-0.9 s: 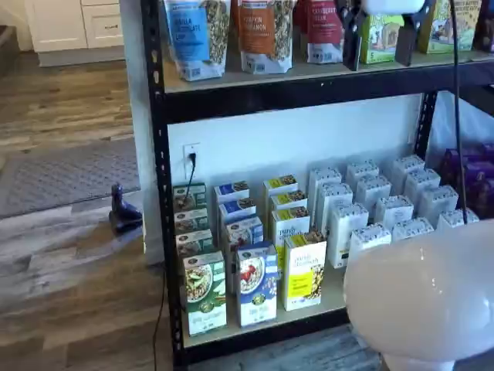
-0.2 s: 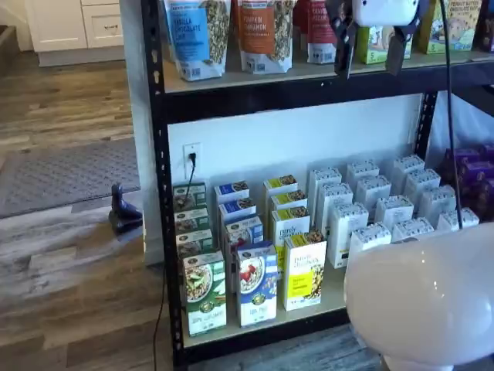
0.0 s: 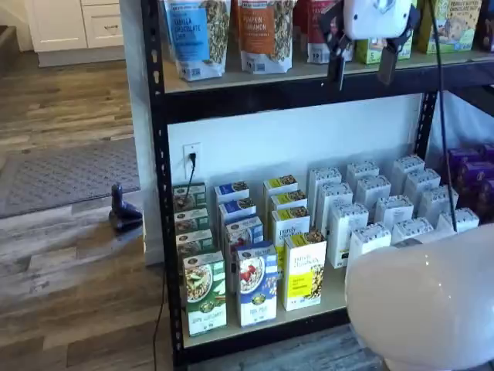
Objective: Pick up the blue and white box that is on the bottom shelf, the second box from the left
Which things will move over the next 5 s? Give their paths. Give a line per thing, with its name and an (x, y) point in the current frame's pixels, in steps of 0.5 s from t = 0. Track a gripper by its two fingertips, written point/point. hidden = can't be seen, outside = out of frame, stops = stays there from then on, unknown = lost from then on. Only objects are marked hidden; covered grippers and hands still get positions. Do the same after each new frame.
robot gripper: (338, 90)/(386, 85) (319, 122)/(366, 117) (304, 155)/(349, 150) (296, 189)/(339, 183) (289, 220)/(329, 214) (284, 241)/(324, 235) (280, 252)/(319, 245) (276, 259)/(314, 252) (271, 265)/(308, 257) (264, 264)/(300, 256) (258, 263)/(293, 256)

